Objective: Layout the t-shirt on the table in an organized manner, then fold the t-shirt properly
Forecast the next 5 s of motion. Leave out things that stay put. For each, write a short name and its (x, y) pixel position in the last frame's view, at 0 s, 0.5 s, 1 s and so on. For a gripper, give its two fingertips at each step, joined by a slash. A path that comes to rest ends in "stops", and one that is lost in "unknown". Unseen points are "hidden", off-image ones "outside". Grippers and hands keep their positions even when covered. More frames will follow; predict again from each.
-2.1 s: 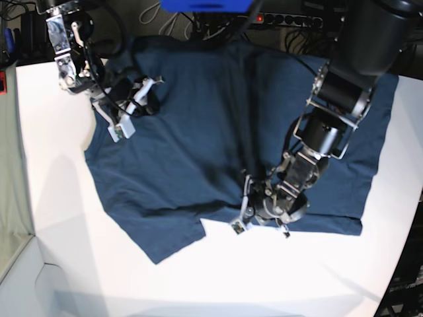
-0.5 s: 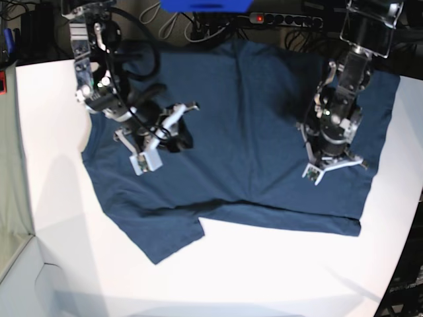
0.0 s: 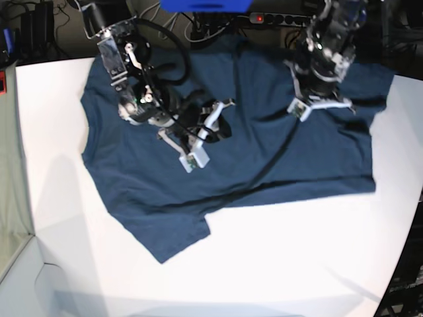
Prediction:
dark blue t-shirt: (221, 132) (211, 127) (210, 128) (209, 129) (206, 131) (207, 133) (210, 136) stops
robot's left gripper: (305, 106)/(305, 106) (295, 94)/(295, 94) (312, 133)/(311, 133) (302, 151)/(302, 151) (272, 163)/(272, 163) (262, 180)/(261, 180) (269, 214)/(269, 214) (312, 252)/(312, 252) (313, 240)/(313, 240) (299, 187)/(299, 187) (308, 211)/(307, 211)
robot's right gripper: (228, 135)/(219, 139) (238, 122)/(229, 125) (216, 118)/(208, 122) (201, 116)/(198, 117) (198, 115)/(197, 115) (197, 115)/(196, 115) (190, 111)/(189, 111) (185, 108)/(184, 109) (184, 111)/(183, 111) (184, 111)/(183, 111) (178, 108)/(177, 108)

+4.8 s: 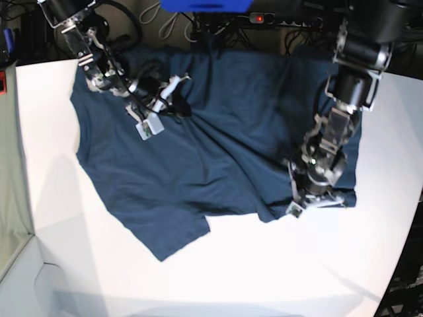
dark blue t-shirt: (210, 137) (210, 139) (202, 137) (205, 137) (215, 137) (218, 139) (219, 141) (221, 145) (221, 152) (217, 157) (217, 156)
robot's left gripper: (305, 199)/(305, 199) (334, 253)/(334, 253) (310, 217)/(310, 217) (306, 156)/(306, 156) (347, 149)/(347, 149) (351, 176)/(350, 176) (340, 133)/(340, 133) (341, 168)/(341, 168) (330, 193)/(330, 193) (328, 212)/(327, 212) (338, 153)/(338, 153)
robot's right gripper: (182, 109)/(181, 109) (168, 108)/(168, 108) (169, 108)/(168, 109) (156, 146)/(156, 147) (130, 171)/(129, 171) (114, 186)/(114, 187) (121, 145)/(120, 146) (112, 168)/(111, 168) (102, 203)/(101, 203) (82, 226)/(82, 226) (105, 176)/(104, 177)

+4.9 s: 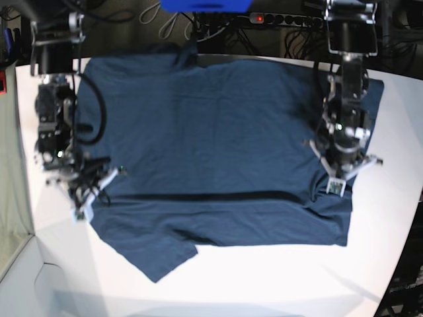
dark blue t-shirt: (217, 157) (216, 155) (210, 157) (206, 159) (208, 163) (211, 163) (215, 162) (218, 164) (221, 167) stops
robot's left gripper: (336, 173)/(336, 173) (340, 129)/(339, 129) (347, 157)/(347, 157) (312, 205)/(312, 205) (319, 218)/(319, 218) (307, 245)/(307, 245) (321, 173)/(321, 173) (326, 179)/(326, 179) (327, 188)/(326, 188) (337, 203)/(331, 202) (384, 135)/(353, 136)
robot's right gripper: (100, 199)/(99, 199) (100, 174)/(100, 174) (88, 197)/(87, 197) (91, 176)/(90, 176) (60, 155)/(59, 155) (81, 162)/(80, 162) (90, 153)/(89, 153) (97, 148)/(96, 148) (101, 136)/(100, 136) (83, 139)/(78, 139) (98, 112)/(80, 113)

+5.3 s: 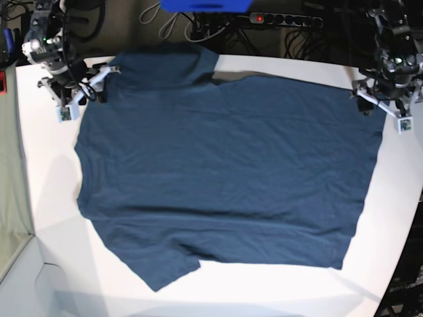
dark blue t-shirt: (221, 167) (221, 167) (221, 167) (221, 167) (219, 166) (219, 166) (219, 166) (219, 165) (216, 167) (214, 174) (214, 182)
robot's left gripper: (394, 107)/(366, 111) (390, 94)/(364, 99) (382, 102)/(363, 105) (362, 111)/(355, 111) (347, 99)/(346, 99) (349, 101)/(348, 100) (349, 100)/(348, 100) (350, 105)/(349, 105) (357, 137)/(356, 137) (365, 145)/(364, 145) (365, 155)/(364, 155)
robot's right gripper: (105, 102)/(87, 104) (105, 99)/(88, 101) (105, 93)/(88, 95) (106, 88)/(88, 90) (116, 81)/(99, 84) (123, 73)/(106, 76) (127, 69)/(110, 71) (119, 71)/(117, 71) (109, 100)/(108, 101) (92, 133)/(91, 133) (90, 139)/(89, 140)

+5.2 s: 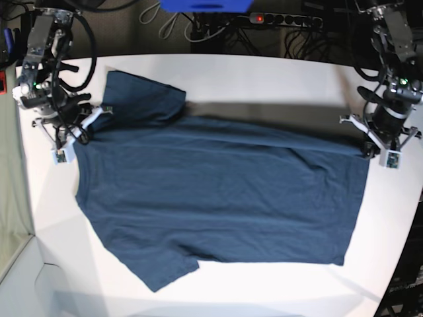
robot's left gripper: (366, 156)/(365, 156) (371, 177)/(370, 177) (351, 181)/(350, 180) (394, 181)/(360, 176) (387, 157)/(360, 156) (369, 149)/(361, 149) (366, 150)/(365, 150) (372, 167)/(371, 167) (368, 148)/(367, 148) (361, 131)/(360, 131) (360, 127)/(358, 127)
robot's right gripper: (91, 139)/(89, 139) (93, 154)/(92, 154) (100, 158)/(99, 158) (98, 149)/(91, 149) (94, 129)/(86, 131) (86, 126)/(78, 127) (91, 128)/(83, 129) (73, 128)/(71, 128) (75, 118)/(73, 118) (70, 117)/(67, 117) (86, 103)/(64, 108)

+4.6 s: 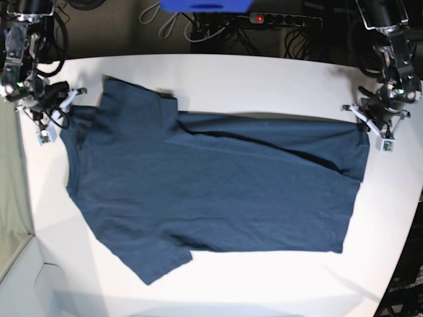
robot's right gripper: (72, 114)/(60, 116) (98, 97)/(77, 102) (105, 85)/(84, 90) (116, 85)/(95, 91) (115, 86)/(93, 92) (130, 85)/(109, 92) (122, 92)/(120, 92) (107, 141)/(105, 142) (107, 181)/(105, 182) (118, 197)/(111, 199) (99, 181)/(78, 187)

